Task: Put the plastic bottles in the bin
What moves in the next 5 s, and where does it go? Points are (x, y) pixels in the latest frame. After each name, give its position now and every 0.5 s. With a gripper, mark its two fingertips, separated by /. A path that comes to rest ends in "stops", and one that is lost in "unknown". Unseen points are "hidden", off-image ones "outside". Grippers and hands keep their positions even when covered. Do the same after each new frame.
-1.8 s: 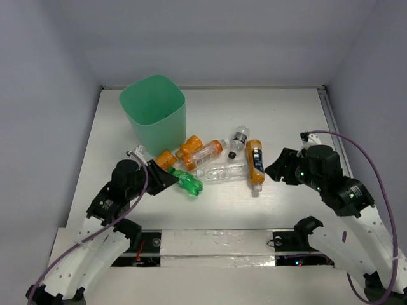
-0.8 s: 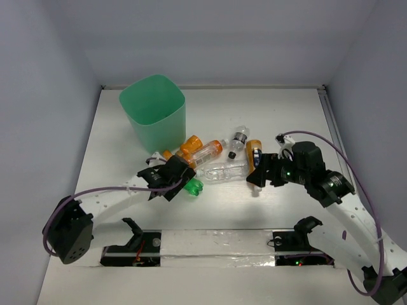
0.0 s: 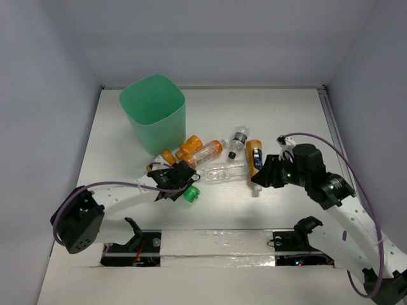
green plastic bottle: (185, 188) (189, 156) (151, 101) hidden hidden hidden hidden hidden hidden hidden hidden
tall orange bottle with blue label: (256, 165) (256, 165) (256, 165) (238, 136) (217, 104) (196, 72) (161, 99) (151, 120) stops
small orange bottle: (162, 162) (164, 170) (165, 177) (165, 175) (164, 173) (164, 170) (163, 165) (164, 167) (164, 173) (165, 177) (164, 173)
robot's left gripper: (180, 190)/(189, 182) (186, 163)/(197, 157) (134, 83)/(148, 77) (137, 95)/(158, 88) (129, 113)/(146, 105) (144, 176)/(154, 165) (149, 186)/(163, 170) (154, 185)/(164, 168) (165, 173)/(181, 169) (160, 169)/(182, 166) (159, 185)/(173, 166)
robot's right gripper: (251, 179)/(258, 178) (252, 150)/(270, 155) (247, 155)/(264, 158) (251, 159)/(262, 161) (262, 124)/(272, 127) (191, 62)/(201, 65) (158, 72)/(178, 78) (189, 92)/(196, 92) (234, 132)/(239, 132) (245, 141)/(257, 140) (242, 151)/(254, 147)

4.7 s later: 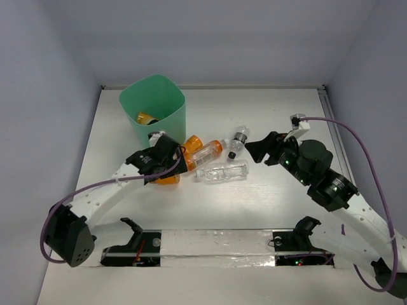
small orange bottle: (165, 177) (164, 170) (164, 170) (164, 169) (164, 169) (161, 170) (156, 156) (137, 100) (147, 88) (165, 106) (159, 113)
small clear bottle with black cap: (238, 142) (238, 142) (238, 142) (238, 142) (238, 142) (238, 142) (238, 142) (238, 142) (240, 140) (246, 113) (201, 66)
robot's left gripper: (160, 175)/(183, 168) (159, 186)/(167, 165) (157, 180)/(156, 158) (161, 179)/(160, 157) (162, 178)/(161, 162) (162, 176)/(161, 164) (162, 170)/(166, 157) (141, 112)/(150, 100) (144, 85)/(158, 77) (146, 89)/(169, 80) (128, 75)/(152, 64)
robot's right gripper: (247, 142)/(259, 141) (239, 156)/(251, 152) (235, 164)/(246, 159) (233, 165)/(244, 160) (233, 162)/(248, 157) (230, 143)/(246, 140) (242, 131)/(261, 136) (235, 130)/(251, 138) (236, 134)/(247, 140) (244, 103)/(256, 110) (201, 47)/(214, 54)

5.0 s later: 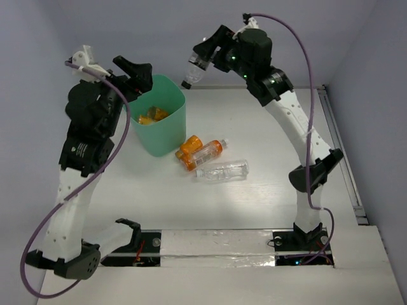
small clear bottle with black cap: (198, 64) hidden (155, 114) (155, 114) (155, 114) hidden hidden hidden hidden hidden hidden
large clear bottle with white cap: (223, 172) (223, 172) (223, 172) (222, 173) (216, 161) (202, 134) (189, 107) (169, 100) (156, 101) (152, 108) (150, 113)
clear bottle with orange label: (205, 154) (205, 154) (205, 154) (205, 154) (205, 154) (205, 154) (205, 154) (205, 155) (204, 155) (205, 157) (210, 133)
robot's left gripper: (127, 75)/(150, 64) (140, 88)/(161, 81) (203, 117)/(206, 118) (226, 155)/(243, 170) (234, 160)/(245, 174) (237, 161)/(244, 168) (187, 87)/(199, 89) (126, 58)/(137, 54) (125, 64)/(140, 56) (136, 79)/(154, 73) (158, 115)/(177, 114)
robot's right gripper: (196, 47)/(209, 54) (156, 74)/(174, 82) (232, 76)/(232, 76) (286, 111)/(296, 120) (285, 121)/(298, 131) (276, 127)/(293, 137) (240, 143)/(255, 153) (217, 141)/(231, 154) (207, 140)/(220, 152) (208, 145)/(218, 155) (221, 137)/(230, 144)

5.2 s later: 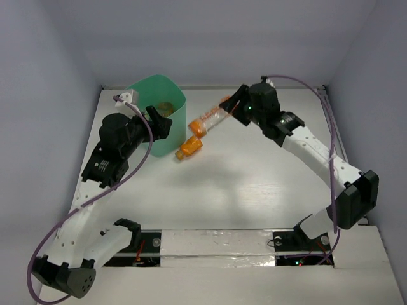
clear bottle with orange label: (213, 116) (184, 106) (157, 107) stops
small orange bottle: (189, 147) (189, 147) (189, 147) hidden hidden hidden hidden hidden hidden hidden (139, 114)
robot's left gripper: (154, 121)/(170, 120) (156, 144)/(171, 141) (173, 154)/(189, 154) (185, 151)/(203, 155) (190, 145)/(206, 152) (190, 139)/(206, 147) (190, 140)/(204, 148) (199, 143)/(208, 149) (199, 85)/(215, 88) (137, 75)/(152, 72) (130, 83)/(159, 78)
robot's right gripper: (222, 104)/(232, 112) (182, 57)/(193, 65) (175, 64)/(190, 71) (253, 106)/(256, 108) (258, 109)/(267, 114) (258, 109)/(267, 114) (259, 109)/(268, 114) (261, 110)/(270, 114) (270, 113)/(279, 117) (271, 117)/(281, 121) (273, 121)/(285, 126)

